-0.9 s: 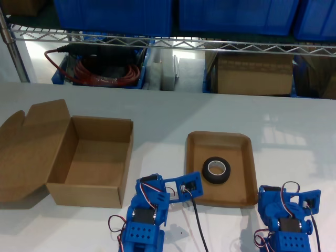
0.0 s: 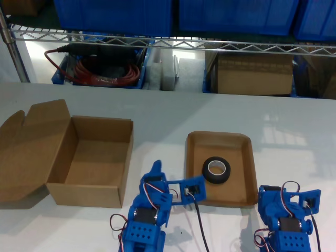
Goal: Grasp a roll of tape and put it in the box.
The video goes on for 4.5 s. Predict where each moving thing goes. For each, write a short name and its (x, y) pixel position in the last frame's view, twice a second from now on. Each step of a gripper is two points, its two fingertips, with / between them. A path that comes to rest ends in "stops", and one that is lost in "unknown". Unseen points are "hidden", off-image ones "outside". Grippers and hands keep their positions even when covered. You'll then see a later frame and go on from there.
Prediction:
black tape roll: (216, 170) (216, 170) (216, 170) (216, 171) hidden hidden hidden (83, 170) (81, 173) (81, 173)
left gripper: (159, 161)/(156, 162) (195, 163)/(188, 175) (216, 166)/(208, 184) (215, 168)/(210, 183) (192, 148)/(188, 160) (156, 147)/(157, 161) (120, 153)/(124, 169) (96, 153)/(103, 170) (137, 166)/(137, 175) (156, 184)/(153, 185)

